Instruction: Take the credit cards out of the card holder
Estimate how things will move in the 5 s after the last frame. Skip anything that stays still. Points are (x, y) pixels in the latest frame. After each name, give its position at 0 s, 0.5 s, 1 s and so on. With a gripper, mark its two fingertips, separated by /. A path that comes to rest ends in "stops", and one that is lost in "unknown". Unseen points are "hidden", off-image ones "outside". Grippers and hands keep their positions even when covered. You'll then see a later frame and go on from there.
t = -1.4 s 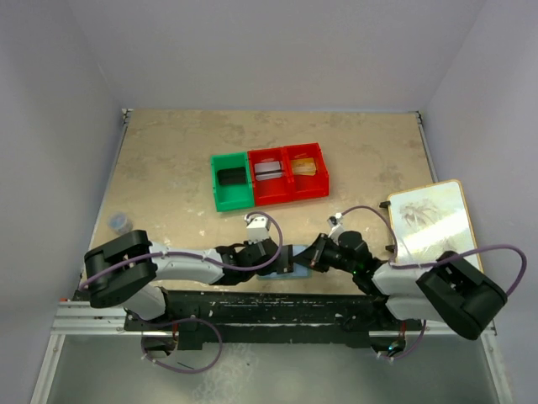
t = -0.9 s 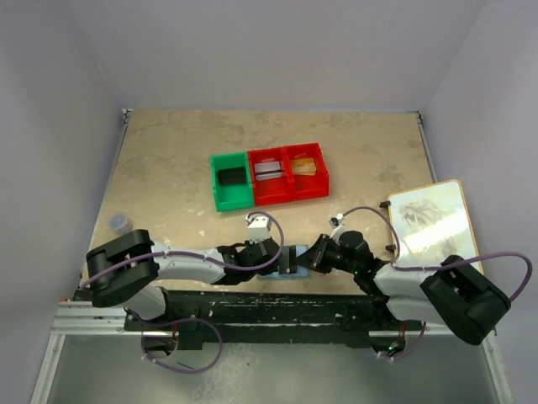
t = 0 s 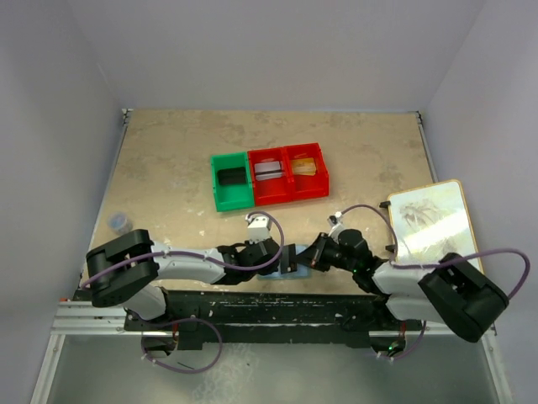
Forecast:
black credit card: (288, 258) (296, 256) (293, 254) (290, 254) (288, 253) (288, 253) (289, 249) (291, 234) (287, 223) (270, 205) (234, 178)
light blue card holder: (283, 262) (283, 262) (281, 262) (278, 262) (277, 262) (277, 262) (276, 262) stops
robot's left gripper: (274, 260)/(275, 260) (269, 261)/(270, 261) (270, 258)/(274, 258) (280, 262)/(284, 262) (283, 260)/(287, 260) (278, 262)/(281, 262) (275, 262)/(280, 262) (258, 251)/(269, 252) (218, 226)/(239, 223) (163, 211)/(188, 202) (154, 210)/(179, 200)
robot's right gripper: (293, 258)/(293, 258) (301, 255)/(301, 255) (299, 255)/(299, 255) (294, 251)/(294, 251) (292, 252)/(292, 252) (290, 252)/(290, 252) (290, 253)/(290, 253) (296, 235)/(296, 235) (288, 230)/(288, 230) (275, 206)/(275, 206) (243, 182)/(243, 182)

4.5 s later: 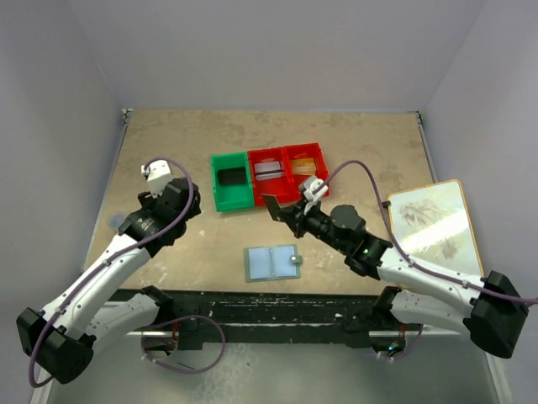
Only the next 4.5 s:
black credit card: (272, 206) (238, 179) hidden hidden hidden hidden hidden (231, 177) stops
robot's left gripper: (164, 211)/(189, 202) (155, 210)/(180, 200) (135, 212)/(158, 197) (134, 213)/(158, 197) (134, 213)/(158, 198) (134, 213)/(158, 198) (135, 213)/(158, 198) (136, 213)/(159, 198) (137, 213)/(162, 198) (128, 197)/(154, 179)
robot's right gripper: (277, 210)/(277, 210) (247, 184)/(247, 184) (234, 179)/(234, 179) (234, 169)/(234, 169) (232, 166)/(232, 166) (234, 172)/(235, 168) (233, 175)/(234, 166) (243, 157)/(250, 145) (320, 150)/(354, 144) (355, 164)/(388, 166)

